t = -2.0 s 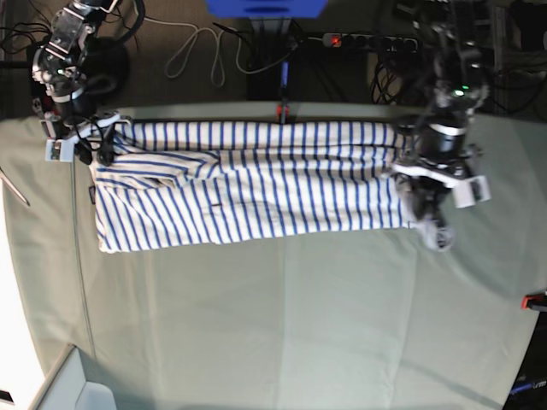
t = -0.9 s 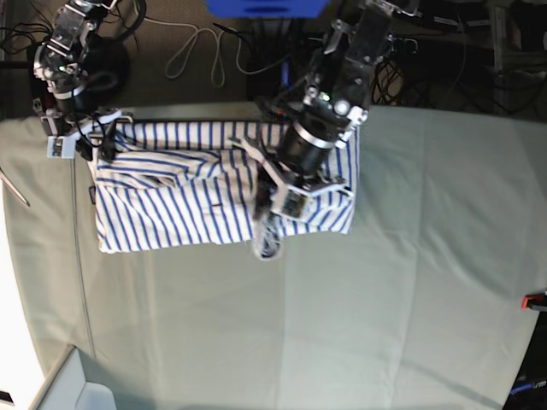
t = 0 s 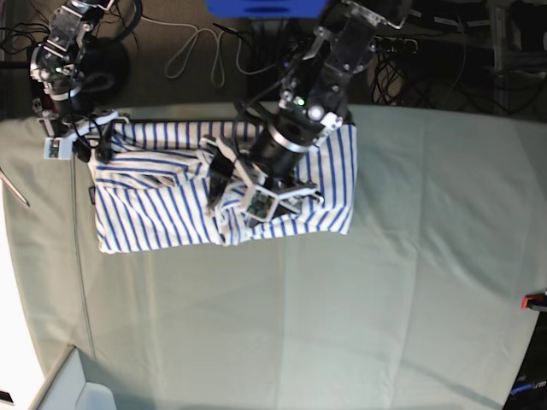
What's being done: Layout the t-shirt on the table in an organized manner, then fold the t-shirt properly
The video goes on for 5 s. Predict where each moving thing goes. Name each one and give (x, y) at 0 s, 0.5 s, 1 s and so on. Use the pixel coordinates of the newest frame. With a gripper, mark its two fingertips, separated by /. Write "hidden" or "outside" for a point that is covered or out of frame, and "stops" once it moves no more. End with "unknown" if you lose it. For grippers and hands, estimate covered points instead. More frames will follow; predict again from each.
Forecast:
blue and white striped t-shirt: (222, 183) (222, 183) (222, 183) (222, 183) (222, 183) (223, 183) (224, 183) (231, 183) (261, 187) (285, 191) (291, 188)
robot's left gripper: (250, 219)/(216, 202) (284, 219)/(262, 210) (234, 190)/(216, 178) (228, 207)/(209, 195) (314, 240)/(291, 232) (438, 227)/(416, 228) (446, 225)/(425, 227) (463, 223)/(442, 226) (509, 208)/(490, 215) (529, 194)/(511, 201) (530, 192)/(513, 200)
robot's right gripper: (108, 159)/(92, 158) (106, 163)/(90, 162) (101, 183)/(72, 182) (114, 156)/(84, 158) (109, 188)/(81, 186) (112, 189)/(86, 185) (122, 187)/(118, 186) (130, 212)/(125, 212) (238, 209)/(232, 212) (333, 192)/(329, 197) (351, 184)/(345, 193)

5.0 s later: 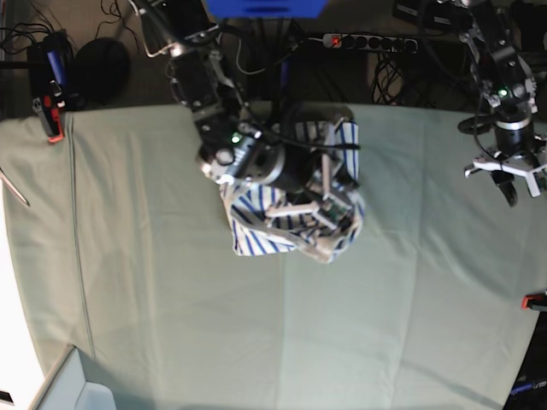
robot's left gripper: (530, 192)/(513, 200) (530, 192)/(513, 200) (526, 202)/(509, 211) (532, 201)/(516, 210) (531, 202)/(514, 212) (531, 204)/(514, 213) (516, 217)/(498, 226) (360, 263)/(335, 264) (392, 235)/(373, 240) (429, 234)/(413, 242) (398, 188)/(368, 208)
robot's right gripper: (351, 184)/(345, 193) (343, 206)/(313, 239) (277, 181)/(276, 182) (339, 111)/(338, 113) (282, 190)/(281, 192) (296, 144)/(295, 146) (347, 112)/(346, 114) (310, 146)/(309, 147) (301, 141)/(300, 142) (281, 165)/(280, 166) (226, 192)/(225, 193)

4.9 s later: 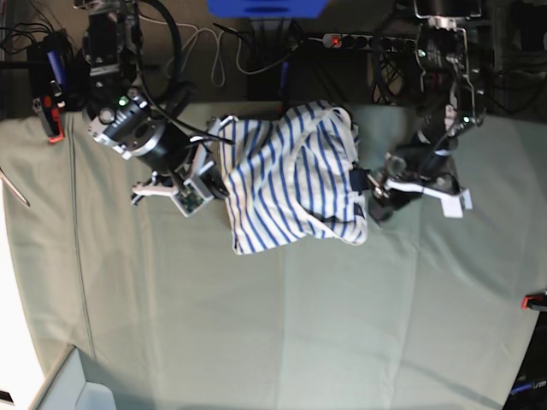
blue and white striped t-shirt: (292, 179) (292, 179) (294, 180) (284, 190) (262, 207) (233, 223) (223, 210) (222, 216) stops
robot's left gripper: (406, 202)/(379, 219) (355, 178)/(322, 193) (362, 176)/(330, 191) (343, 193)/(337, 196) (299, 242)/(292, 241) (236, 264)/(229, 259) (209, 240)/(205, 233) (215, 280)/(199, 259) (235, 340)/(213, 322) (437, 253)/(436, 253) (463, 218)/(463, 218)
robot's right gripper: (226, 193)/(225, 194) (225, 191)/(224, 193) (226, 190)/(224, 192) (218, 191)/(216, 192) (197, 200)/(196, 201) (126, 204)/(124, 204) (104, 184)/(102, 184) (104, 179)/(103, 179) (112, 183)/(111, 183) (223, 204)/(221, 205) (272, 172)/(270, 173)

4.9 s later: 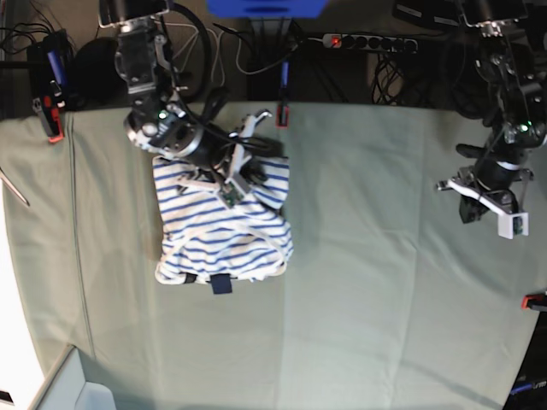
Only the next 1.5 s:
robot's left gripper: (466, 217)/(466, 217) (456, 214)/(455, 214) (428, 111)/(428, 111) (384, 66)/(383, 66)
robot's right gripper: (262, 177)/(261, 178) (245, 186)/(243, 187) (172, 136)/(170, 137) (189, 60)/(187, 60)

